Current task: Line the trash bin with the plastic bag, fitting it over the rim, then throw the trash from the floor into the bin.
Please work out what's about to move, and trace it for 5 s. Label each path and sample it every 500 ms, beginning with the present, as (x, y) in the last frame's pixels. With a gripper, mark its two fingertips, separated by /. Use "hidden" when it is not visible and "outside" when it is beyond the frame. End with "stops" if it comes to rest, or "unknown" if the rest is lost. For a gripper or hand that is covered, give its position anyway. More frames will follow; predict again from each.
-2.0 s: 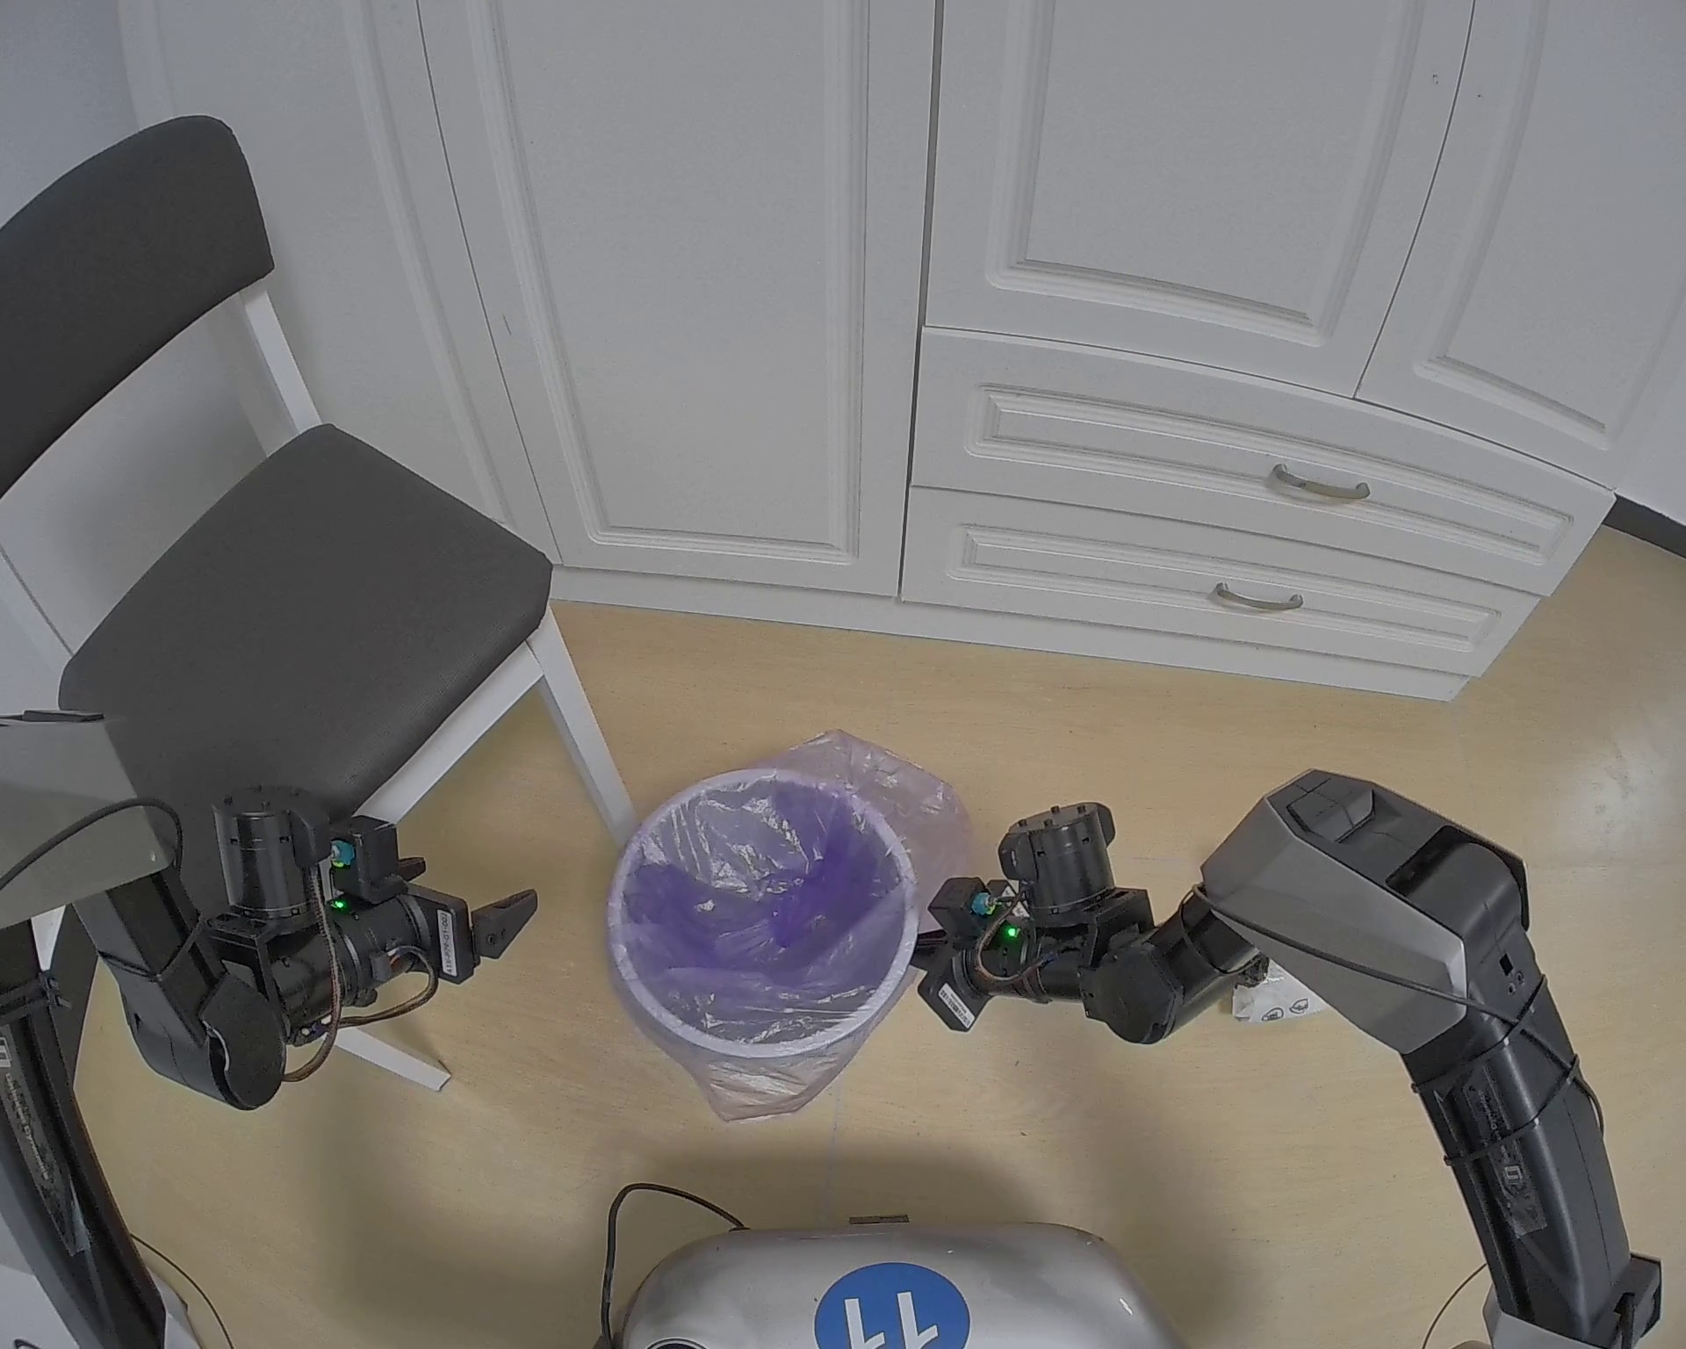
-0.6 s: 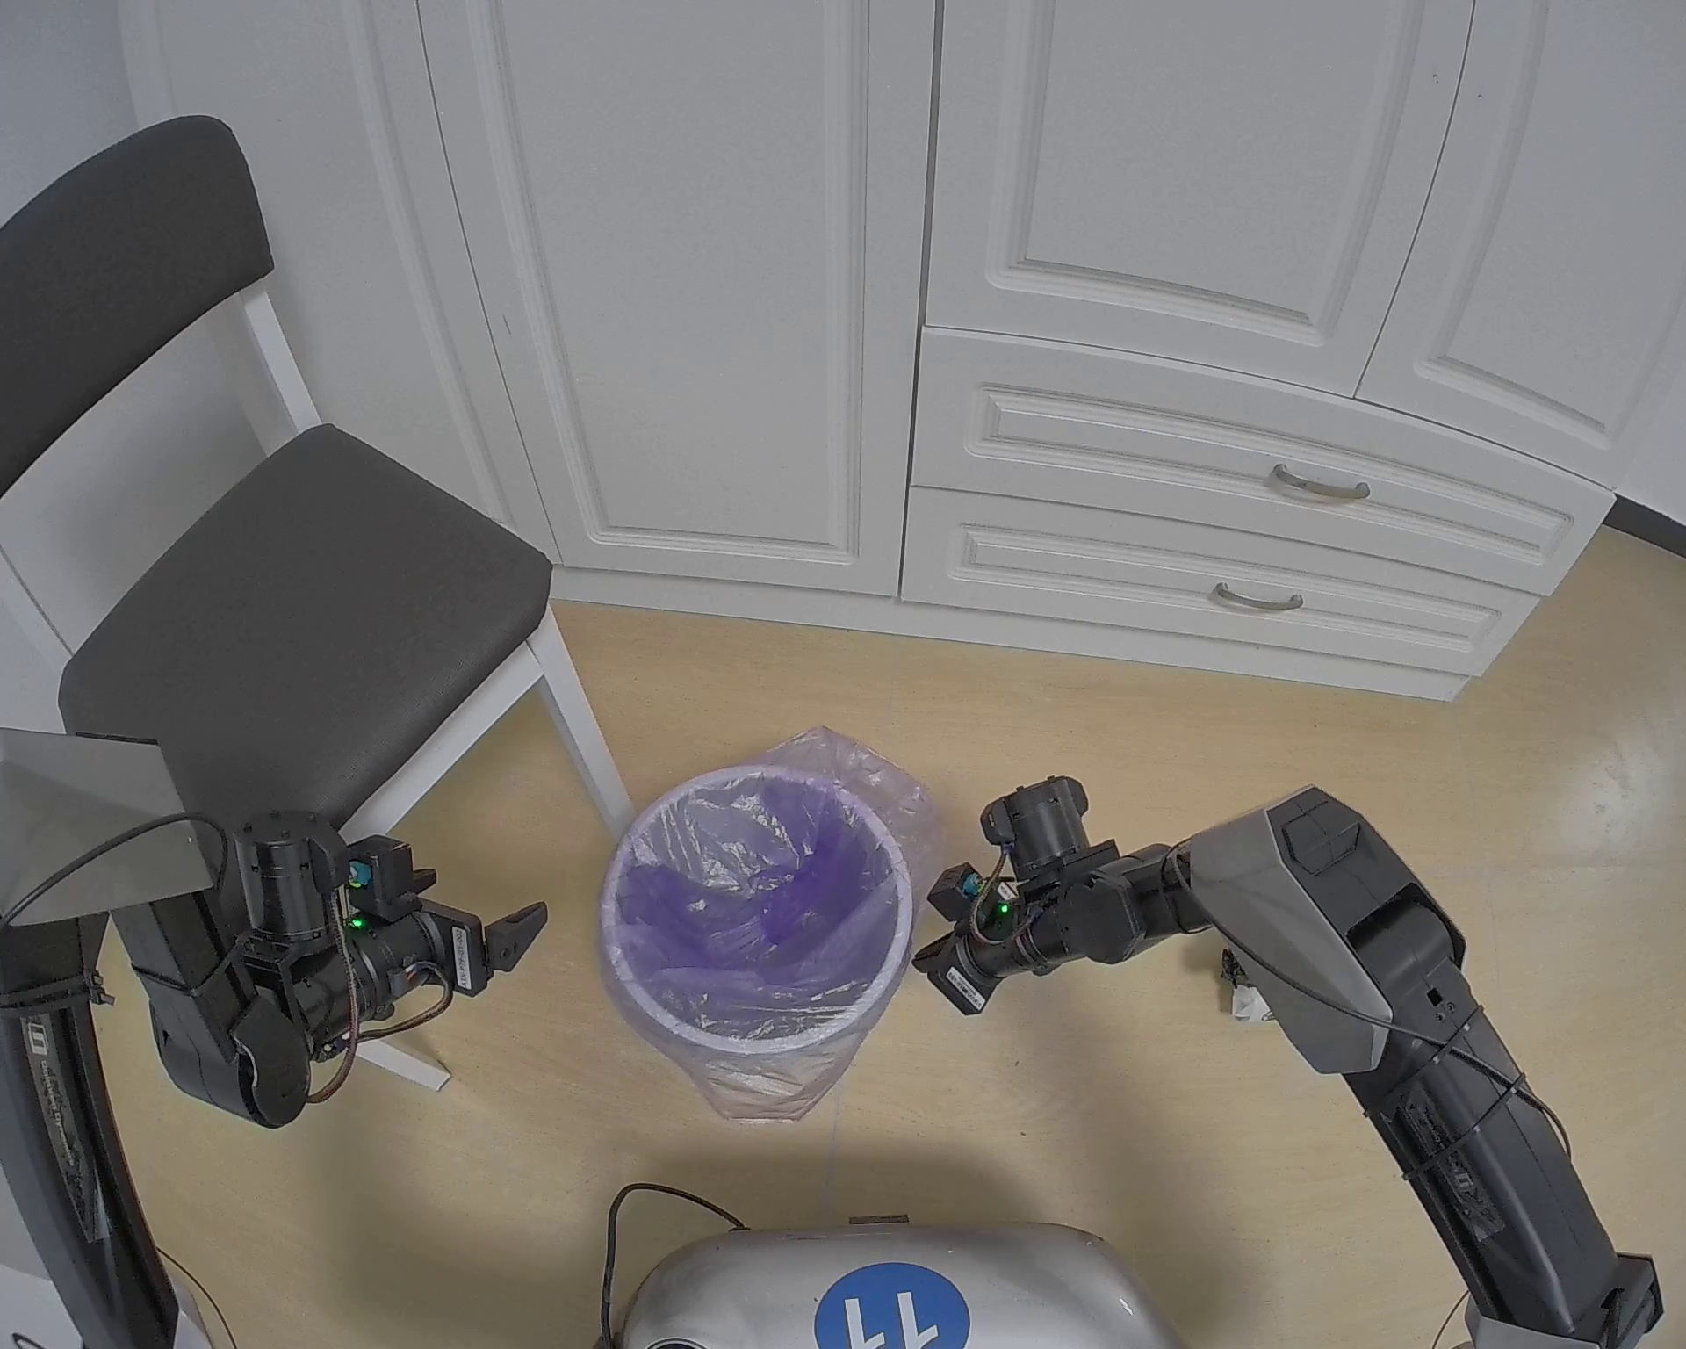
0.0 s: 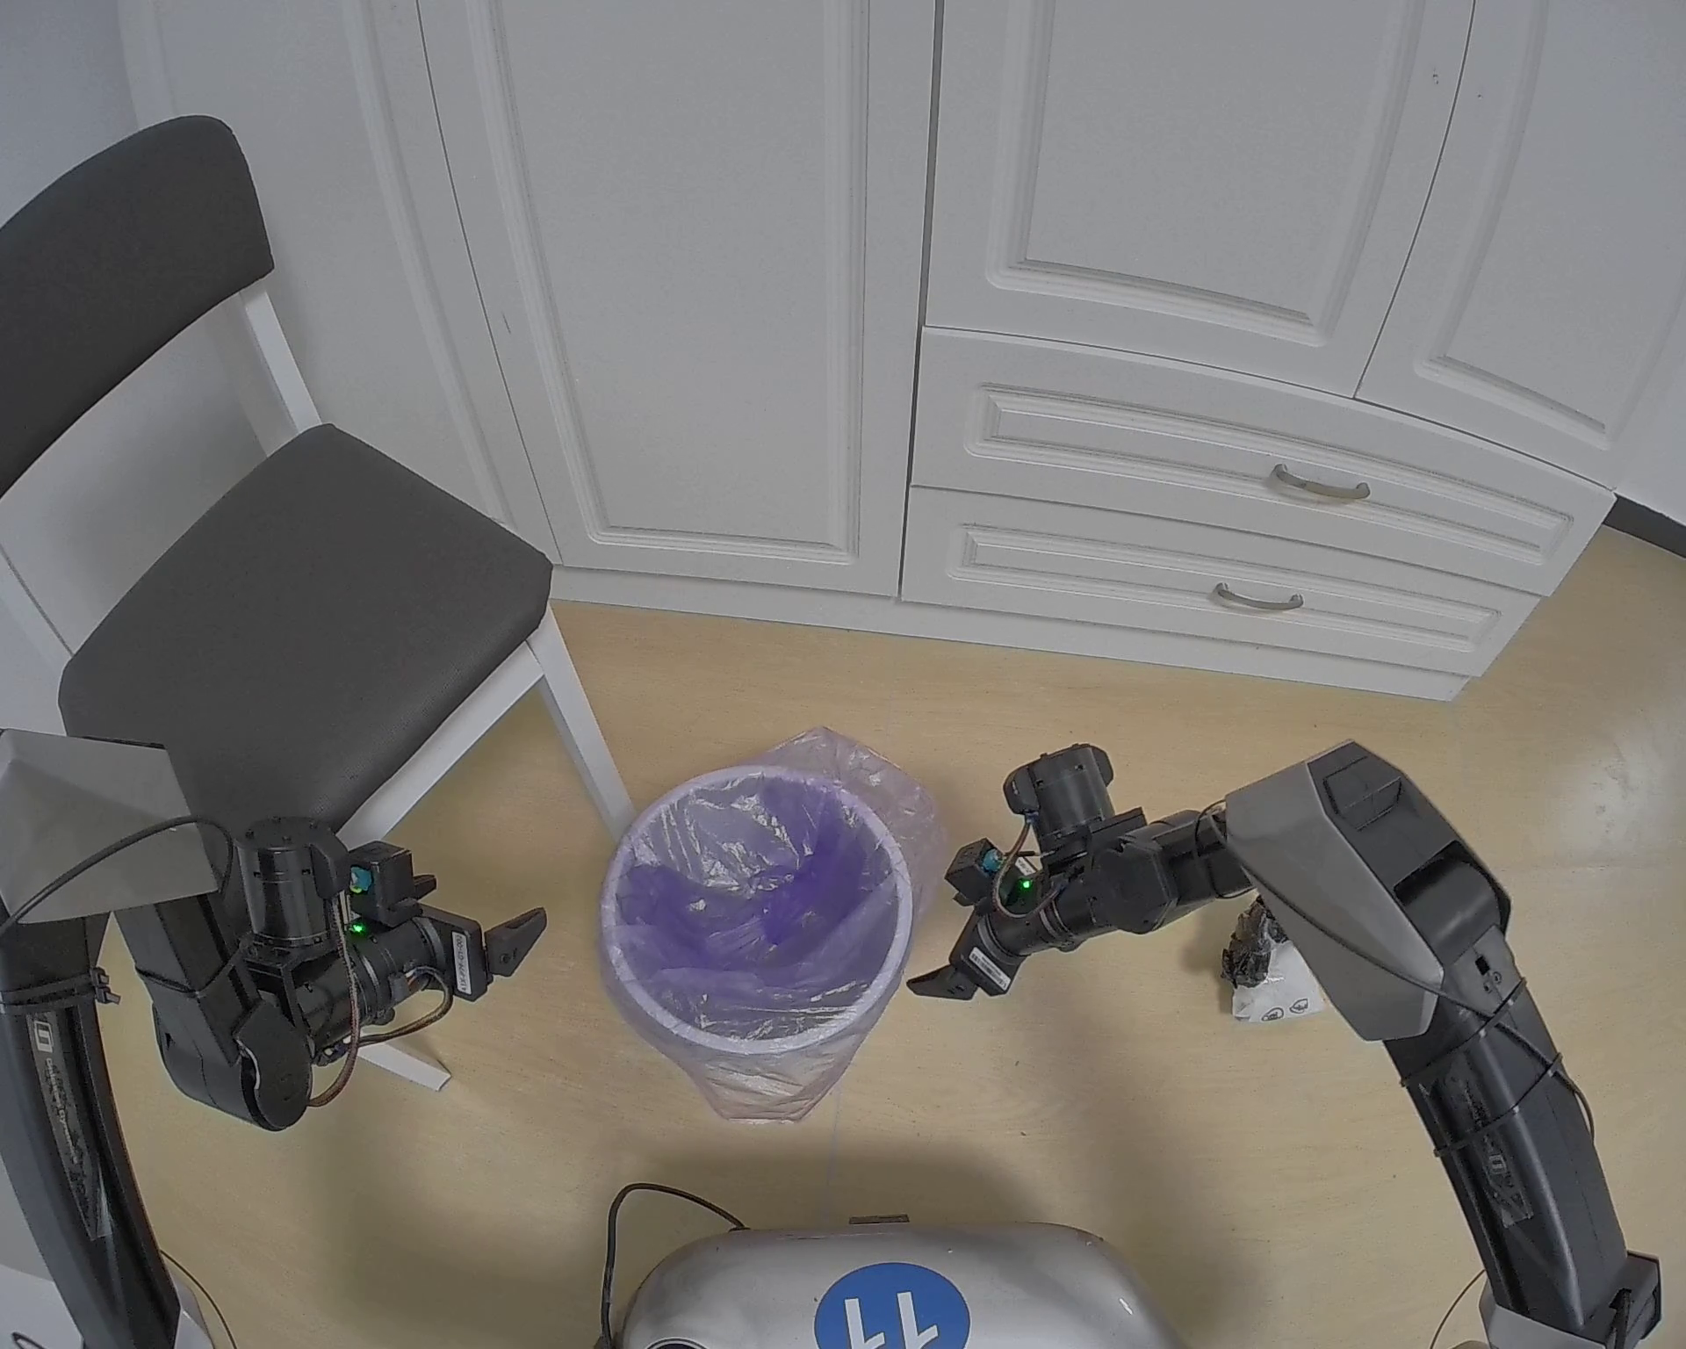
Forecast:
robot's right gripper: (916, 983)/(961, 902) (885, 984)/(922, 885) (879, 989)/(915, 891) (870, 974)/(898, 903) (886, 942)/(888, 937) (910, 971)/(922, 947) (883, 962)/(920, 868) (879, 975)/(891, 944) (893, 968)/(895, 963) (917, 970)/(920, 963) (929, 1020)/(971, 930)

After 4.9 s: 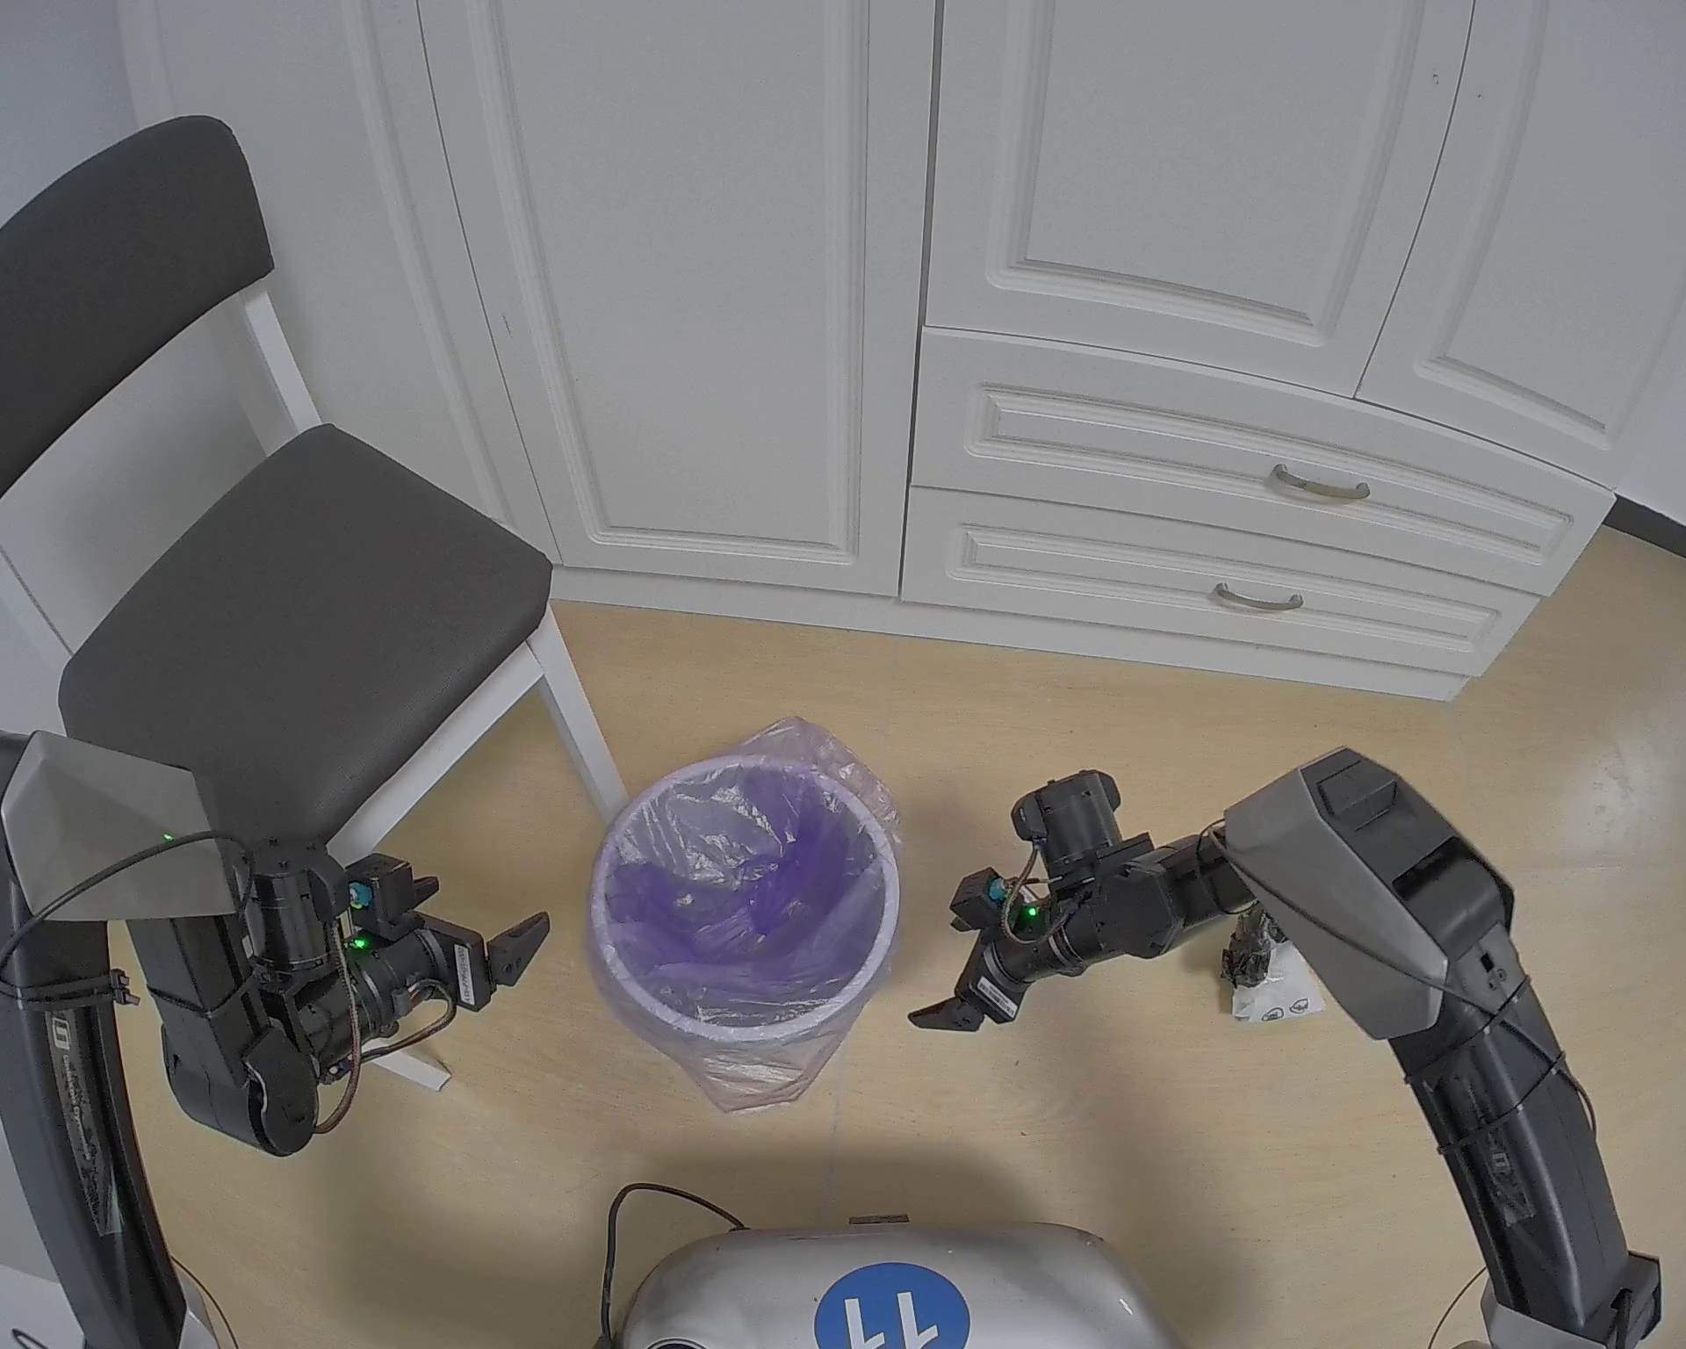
crumpled black and white trash: (1278, 948) (1278, 948) (1278, 948) (1278, 948) (1278, 948) (1278, 948) (1295, 938) (1319, 801) (1344, 632) (1235, 718) (1126, 803)
robot's left gripper: (435, 885)/(541, 917) (454, 935)/(562, 974) (440, 954)/(558, 999) (352, 862)/(476, 892) (341, 848)/(467, 879) (335, 840)/(462, 874) (327, 835)/(454, 868) (322, 827)/(449, 861) (328, 826)/(461, 874) (291, 860)/(431, 928) (221, 982)/(362, 1095)
robot's right gripper: (917, 1016)/(957, 928) (980, 985)/(1052, 897) (1146, 918)/(1250, 873) (1261, 869)/(1354, 859) (1252, 899)/(1337, 901) (1245, 912)/(1326, 929) (1287, 929)/(1292, 930) (1358, 789)/(1364, 789) (1369, 639)/(1377, 638) (1252, 741)/(1258, 737) (1204, 791)/(1211, 787)

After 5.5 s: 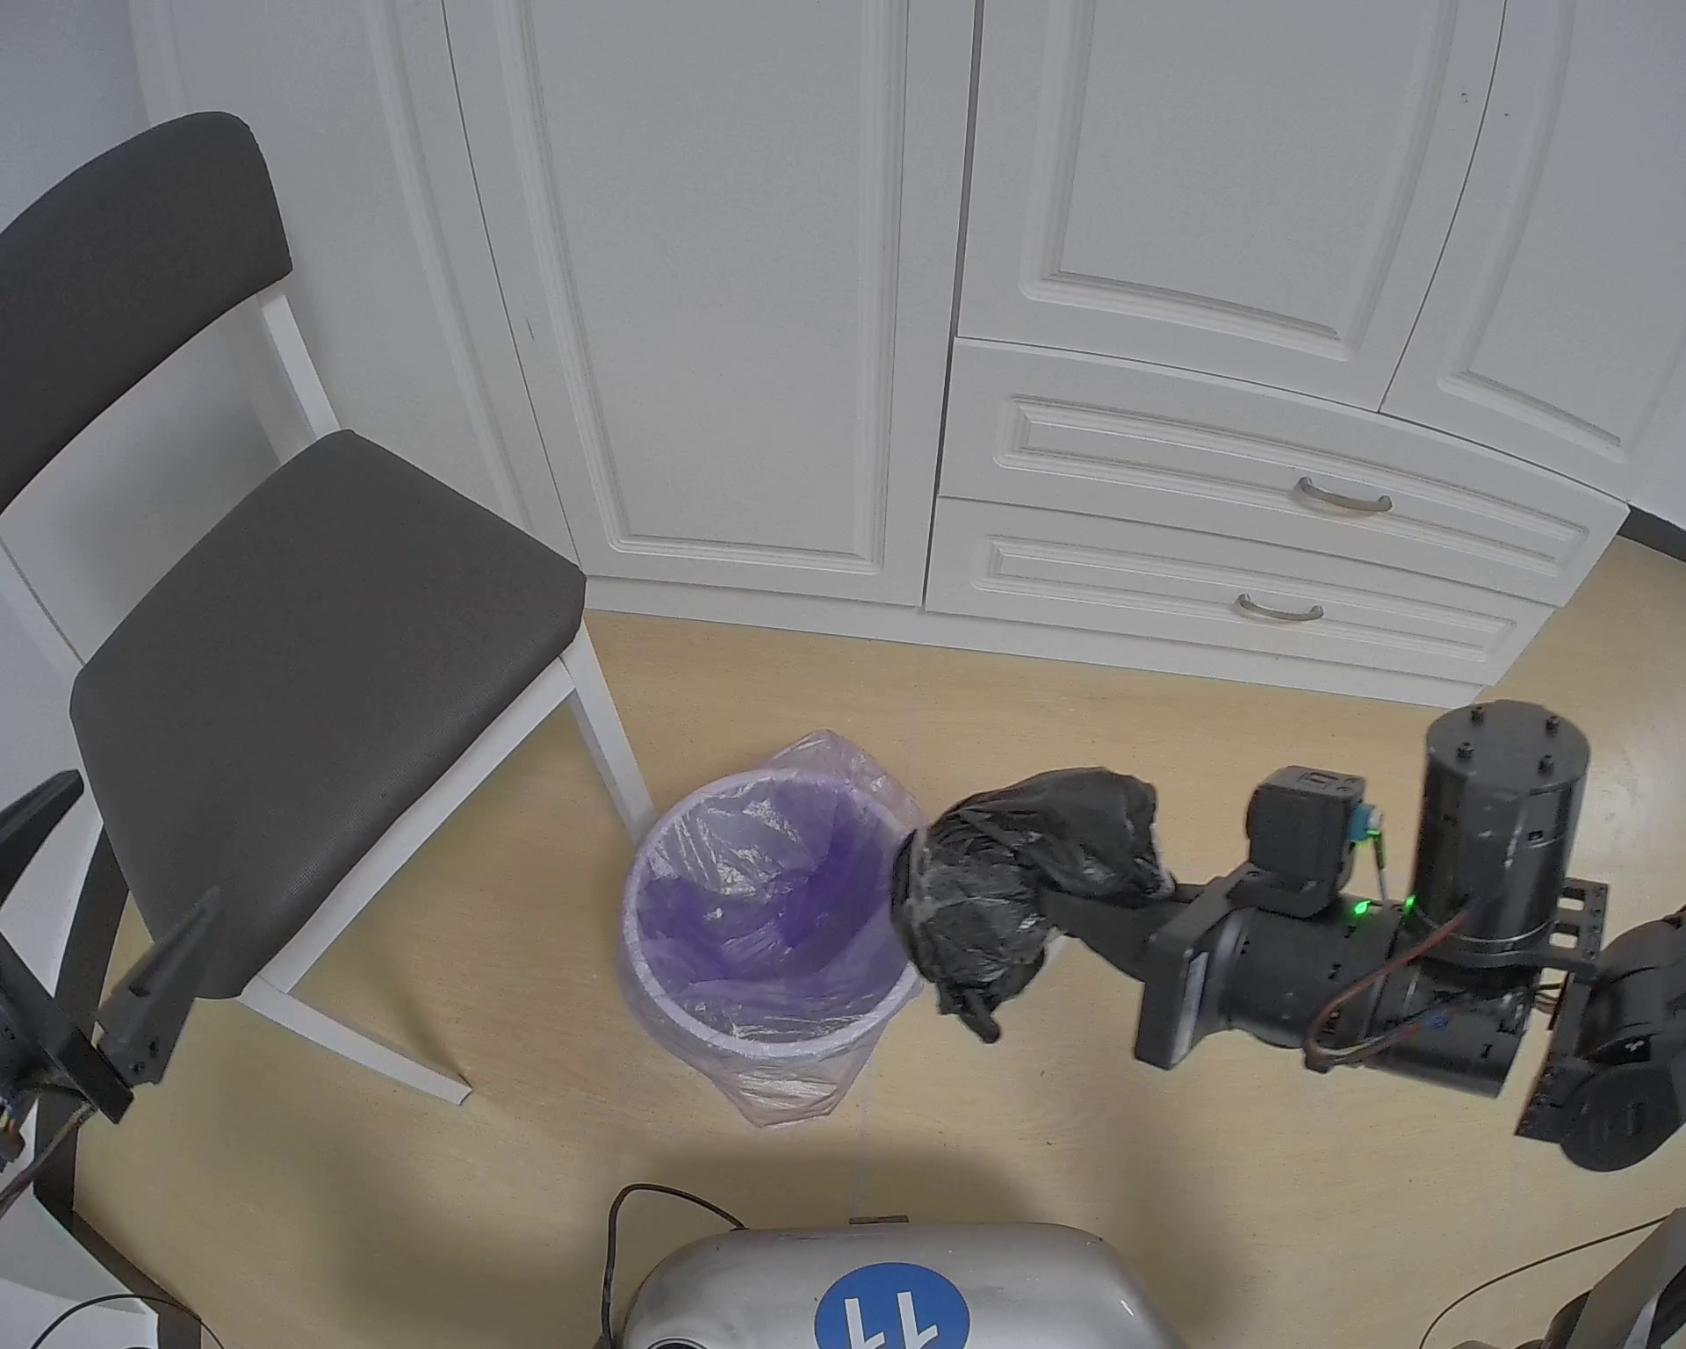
crumpled black and white trash: (1017, 888) (798, 867) (777, 922) (786, 939) (795, 955) (798, 964) (804, 925) (788, 906) (795, 916) stops
robot's left gripper: (75, 780)/(211, 891) (24, 717)/(147, 797) (22, 719)/(145, 796) (26, 728)/(150, 808) (28, 733)/(153, 815) (32, 740)/(159, 824) (32, 740)/(158, 824) (32, 740)/(158, 825) (31, 740)/(157, 825) (31, 743)/(159, 832) (26, 747)/(155, 840)
robot's right gripper: (1050, 896)/(1058, 892) (820, 873)/(828, 874) (795, 931)/(801, 931) (819, 953)/(825, 953) (816, 962)/(821, 962) (814, 972)/(820, 972) (762, 966)/(863, 965) (744, 963)/(853, 952) (762, 918)/(889, 882) (848, 853)/(971, 798) (874, 772)/(984, 711)

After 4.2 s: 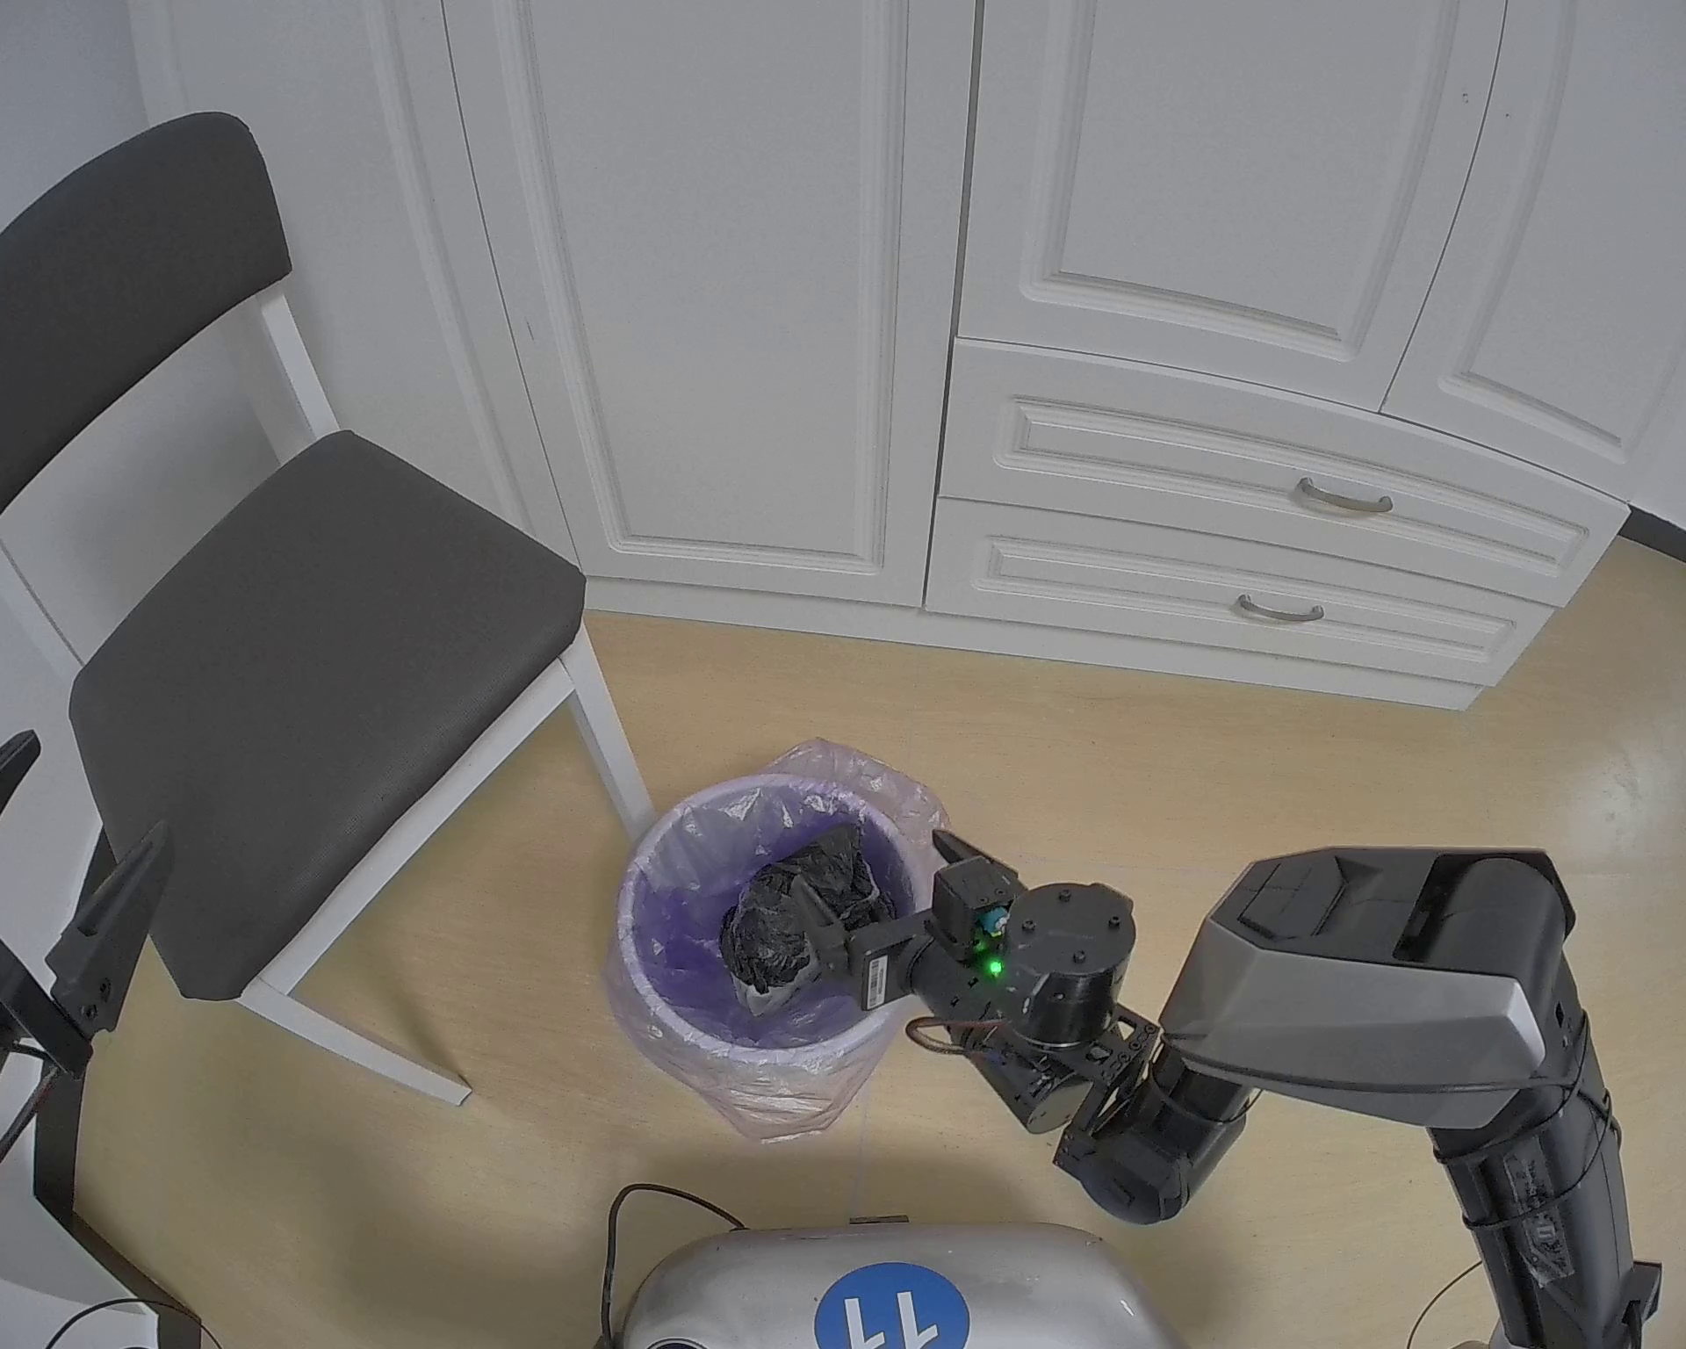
purple trash bin: (775, 919) (775, 919) (771, 922) (758, 930) (756, 930) (756, 930) (756, 930) (756, 928) (756, 910) (756, 891) (756, 891)
crumpled black and white trash: (798, 919) (800, 919) (798, 921) (787, 928) (784, 930) (780, 930) (775, 930) (772, 927) (771, 907) (769, 888) (769, 888)
robot's left gripper: (31, 741)/(158, 827) (29, 746)/(158, 837) (25, 746)/(153, 840) (24, 746)/(152, 840) (19, 744)/(148, 839) (18, 745)/(147, 840) (19, 748)/(149, 848) (33, 773)/(168, 879) (64, 802)/(187, 893) (81, 823)/(198, 873) (25, 741)/(130, 744)
robot's right gripper: (804, 883)/(936, 837) (854, 834)/(970, 773) (889, 790)/(994, 731) (870, 805)/(975, 745) (855, 804)/(961, 742) (821, 848)/(924, 779) (811, 860)/(915, 785) (930, 888)/(1051, 815) (1161, 886)/(1300, 851) (1320, 821)/(1450, 796) (1490, 808)/(1607, 783)

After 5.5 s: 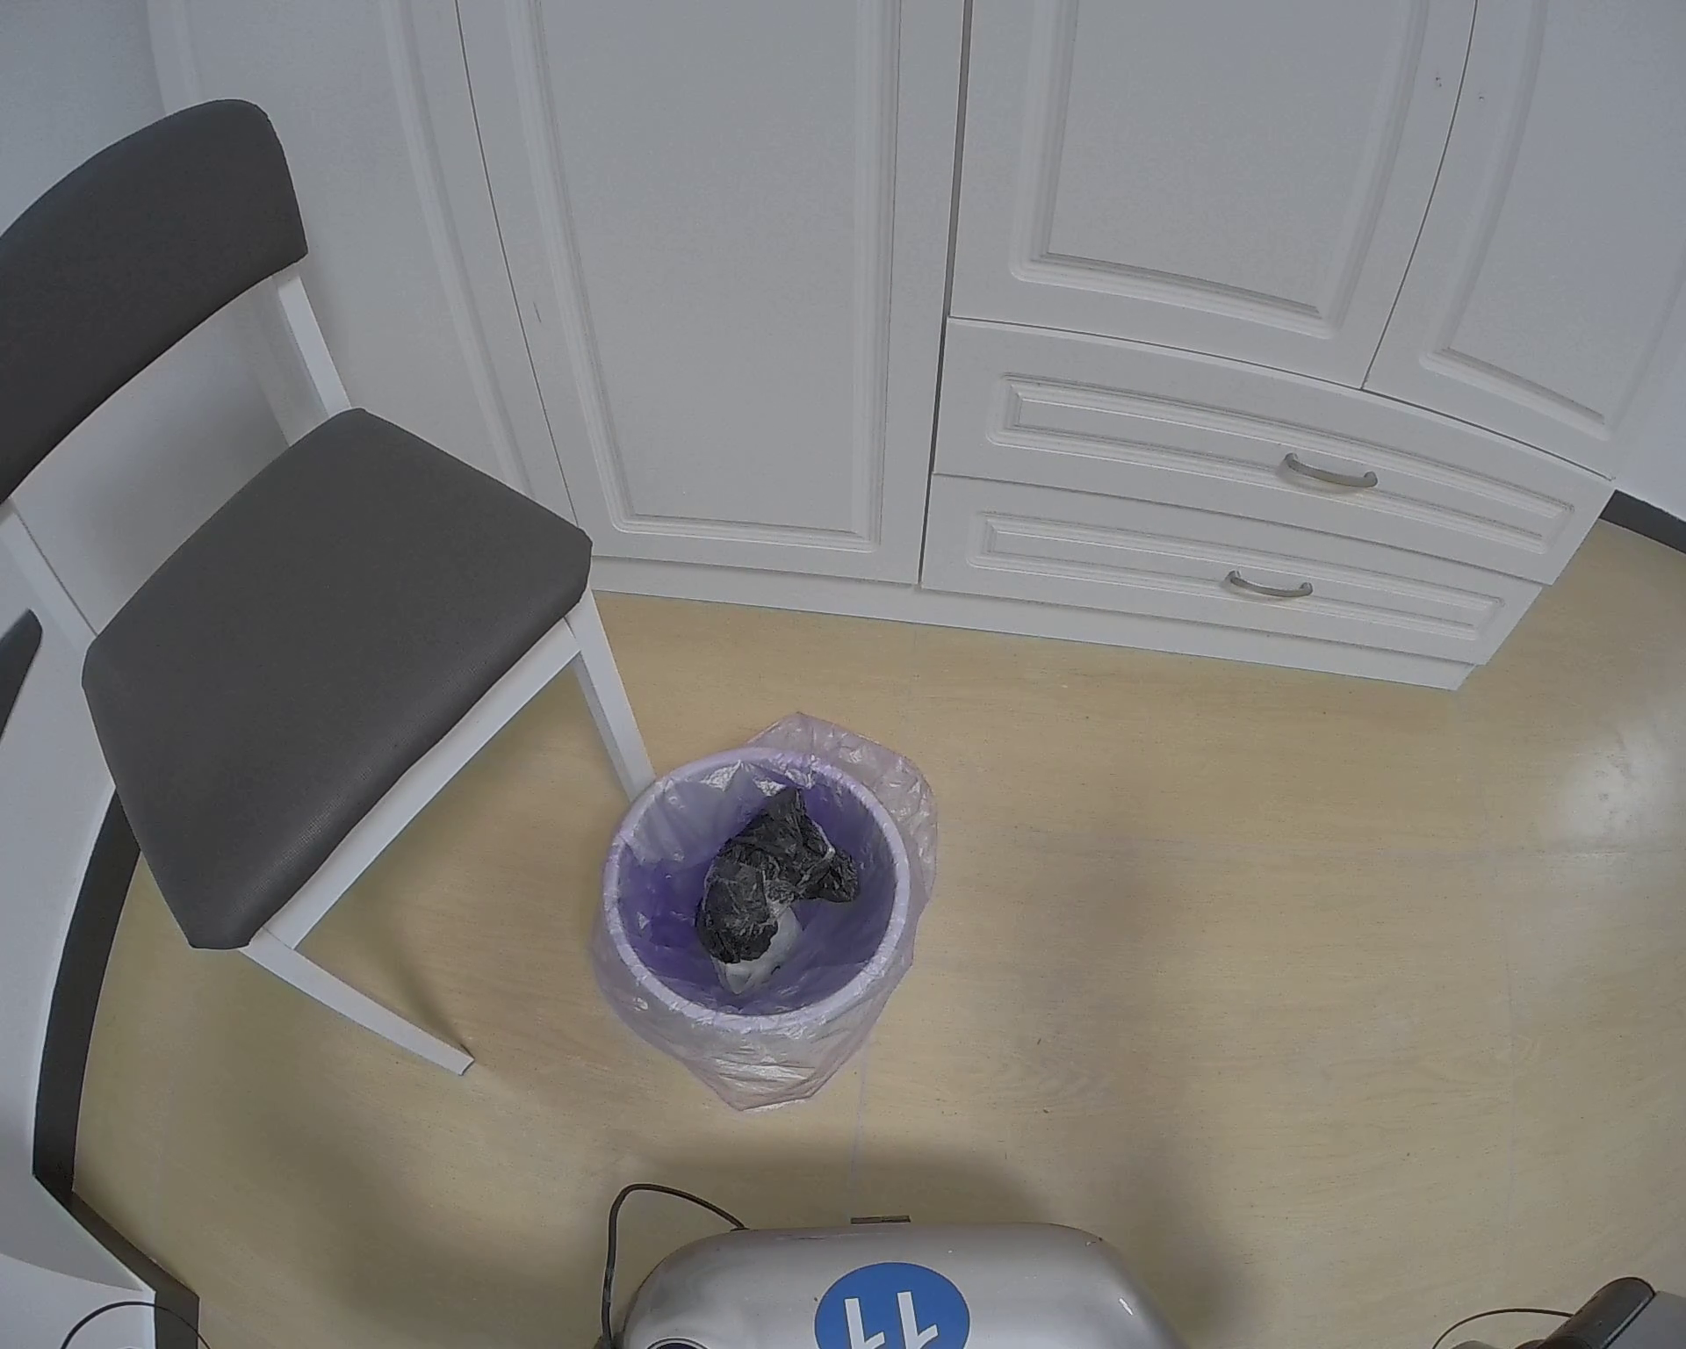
robot's left gripper: outside/(23, 616) outside outside outside outside (28, 1093)/(131, 1141) (62, 1127)/(176, 1176) (69, 1129)/(190, 1187) stops
robot's right gripper: outside outside outside outside outside outside outside (1595, 1122)/outside (1564, 1154)/(1654, 1091) stops

